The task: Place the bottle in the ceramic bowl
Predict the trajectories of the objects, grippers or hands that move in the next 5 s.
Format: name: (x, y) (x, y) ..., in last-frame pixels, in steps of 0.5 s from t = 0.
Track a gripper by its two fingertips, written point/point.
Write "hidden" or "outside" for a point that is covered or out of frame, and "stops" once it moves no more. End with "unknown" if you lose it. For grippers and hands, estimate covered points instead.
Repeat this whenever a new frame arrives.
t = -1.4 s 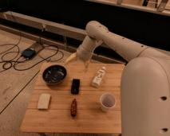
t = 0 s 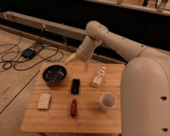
clear plastic bottle with white label: (99, 78) (99, 78) (99, 78) (99, 78) (99, 78) (99, 78) (99, 78) (99, 78) (99, 74) (91, 69) (79, 65)
robot's right gripper: (67, 68)/(84, 74) (67, 68)/(84, 74) (67, 68)/(85, 74) (81, 73)/(97, 75) (85, 74)/(101, 76) (89, 76)/(104, 78) (90, 78)/(105, 80) (95, 79)/(103, 81) (98, 78)/(99, 78) (90, 72)/(91, 72) (78, 67)/(79, 67)

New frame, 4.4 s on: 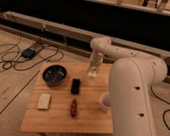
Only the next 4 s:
clear plastic bottle with white label: (93, 70) (82, 67) (67, 61) (53, 55) (47, 53) (48, 53) (49, 53) (61, 75) (58, 75)
robot's right gripper: (93, 73)/(94, 74) (81, 68)/(82, 68) (66, 62)/(67, 62) (52, 56)/(53, 56) (45, 55)/(49, 54) (39, 56)/(54, 52) (38, 58)/(56, 51) (40, 60)/(56, 53) (41, 60)/(57, 53)

